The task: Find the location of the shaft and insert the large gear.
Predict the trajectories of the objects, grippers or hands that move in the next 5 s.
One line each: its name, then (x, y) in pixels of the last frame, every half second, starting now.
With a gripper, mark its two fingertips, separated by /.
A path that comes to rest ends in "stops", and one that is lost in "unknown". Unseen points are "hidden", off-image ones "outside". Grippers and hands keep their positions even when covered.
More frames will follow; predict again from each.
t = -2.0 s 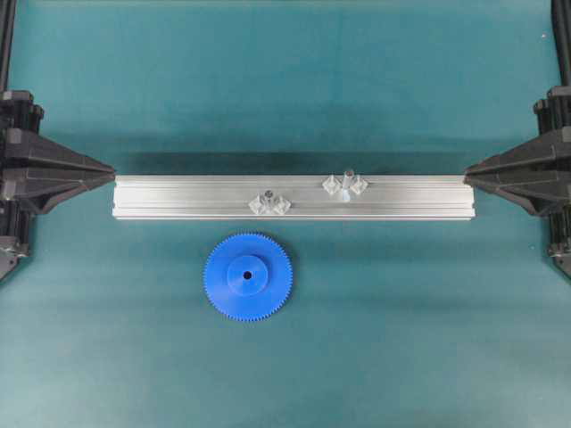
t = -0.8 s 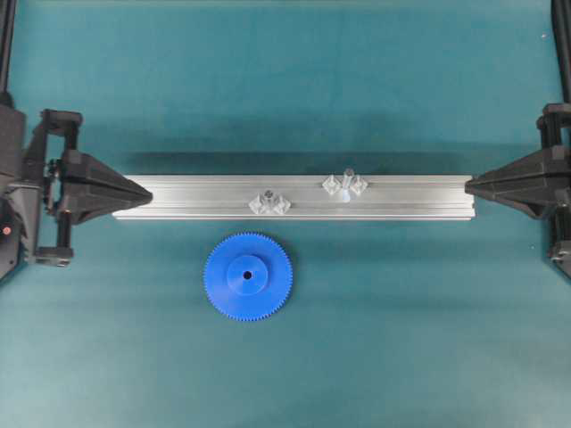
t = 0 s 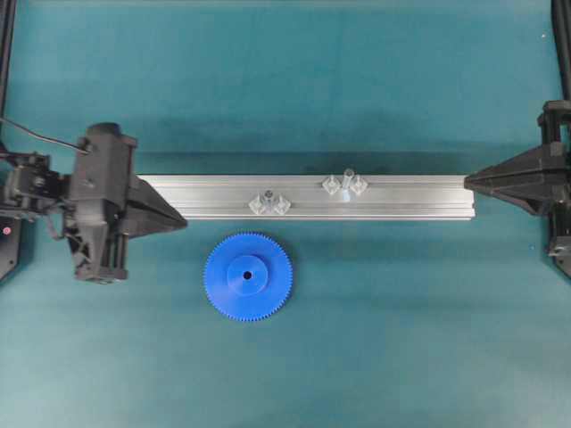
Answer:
left gripper: (187, 221)/(187, 225) (213, 230)/(213, 234) (224, 238)/(224, 244) (235, 247)/(234, 253) (243, 253)/(241, 265) (245, 255)/(241, 277) (246, 253)/(240, 282) (248, 250)/(242, 288) (250, 248)/(243, 293) stops
right gripper: (464, 179)/(464, 185) (464, 183)/(464, 188) (464, 186)/(464, 191) (465, 189)/(465, 195) stops

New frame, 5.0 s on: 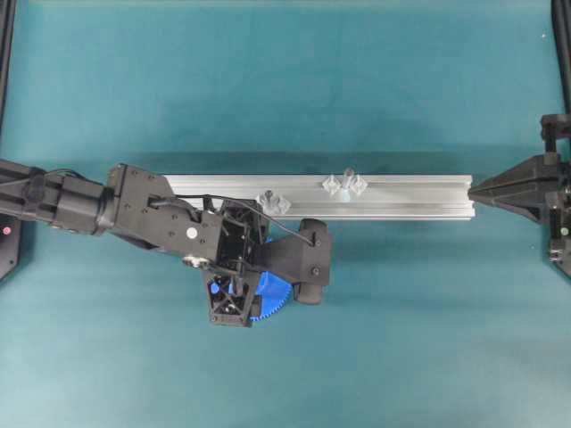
large blue gear: (248, 276) (248, 276) (249, 276) (250, 276) (252, 276) (263, 268) (280, 254) (298, 236) (317, 216) (332, 203) (348, 190)
left gripper: (251, 251)/(244, 297) (251, 254)/(244, 296) (251, 255)/(245, 296) (253, 255)/(247, 296) (255, 256)/(248, 296) (266, 247)/(259, 288) (283, 233)/(276, 274) (301, 216)/(294, 257) (320, 195)/(313, 238) (336, 182)/(329, 224) (351, 168)/(345, 211)

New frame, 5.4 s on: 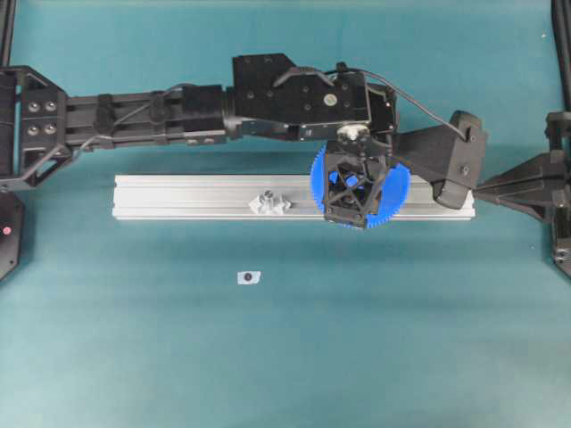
large blue gear: (360, 179) (357, 178) (354, 175) (350, 171) stops
left gripper: (363, 158)/(357, 201) (360, 157)/(354, 198) (358, 154)/(351, 195) (353, 150)/(347, 191) stops

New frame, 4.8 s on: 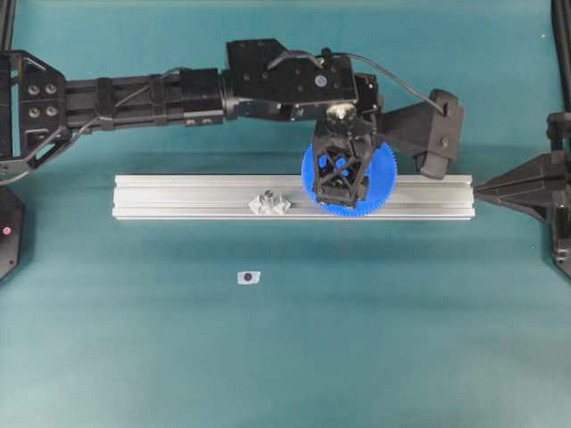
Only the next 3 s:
left gripper: (352, 149)/(345, 190) (350, 143)/(343, 188) (348, 139)/(343, 187) (350, 141)/(345, 190) (352, 145)/(347, 195) (354, 143)/(349, 194) (355, 137)/(352, 188)

